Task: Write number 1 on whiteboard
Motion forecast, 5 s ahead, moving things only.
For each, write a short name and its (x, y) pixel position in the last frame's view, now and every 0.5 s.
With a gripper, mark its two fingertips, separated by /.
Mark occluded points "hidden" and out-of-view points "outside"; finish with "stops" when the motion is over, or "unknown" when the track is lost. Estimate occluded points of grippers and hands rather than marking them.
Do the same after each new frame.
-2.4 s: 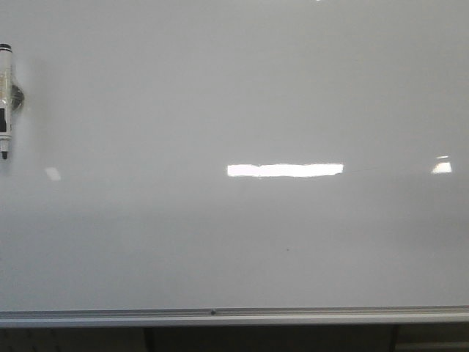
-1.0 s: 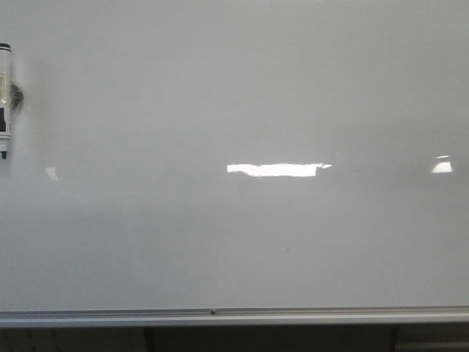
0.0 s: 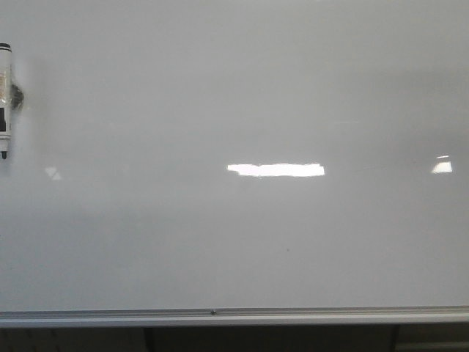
white marker with taped magnet: (5, 100) (5, 100) (5, 100) (5, 100) (5, 100) (5, 101) (7, 102) (13, 94) (26, 46) (45, 17) (74, 14)
robot's left gripper: outside outside outside outside outside/(11, 119) outside/(33, 114) (11, 123)/(26, 122) outside/(7, 126) outside (28, 58)/(25, 63) (59, 60)/(53, 66)

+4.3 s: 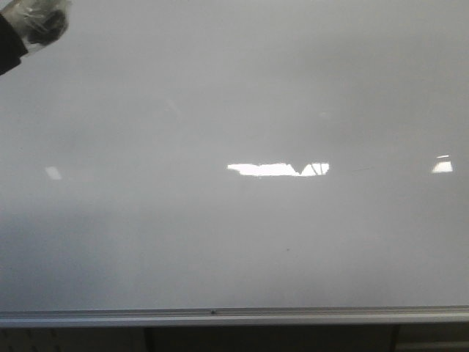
white marker with taped magnet: (33, 18) (62, 15) (86, 13) (88, 12) (92, 11) (150, 12) (221, 15) hidden hidden hidden (467, 31)
robot's left gripper: outside (51, 63)/(45, 69) (60, 59)/(55, 65) (66, 55)/(61, 61) (68, 52)/(62, 61) outside outside stops

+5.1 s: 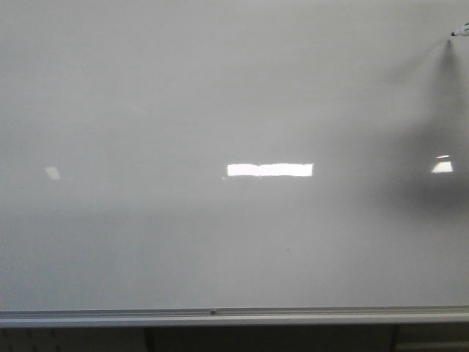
white marker with taped magnet: (466, 30) (466, 63) (466, 83) hidden (419, 23) (363, 12) (363, 12) (363, 15) (269, 5) hidden hidden
robot's left gripper: outside outside outside outside outside outside (312, 19)/(331, 35) (312, 34)/(315, 39) (241, 30)/(247, 34) outside outside

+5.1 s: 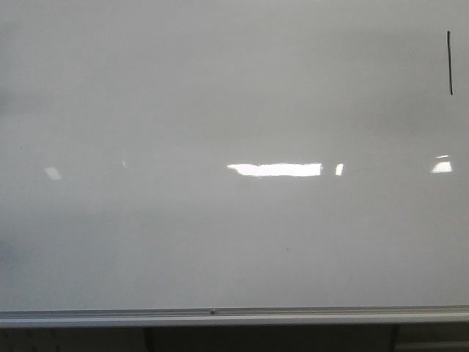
white marker with taped magnet: hidden (14, 62) (22, 73) (26, 80) stops
robot's left gripper: outside (5, 88)/(15, 88) (9, 103)/(37, 101) outside outside stops

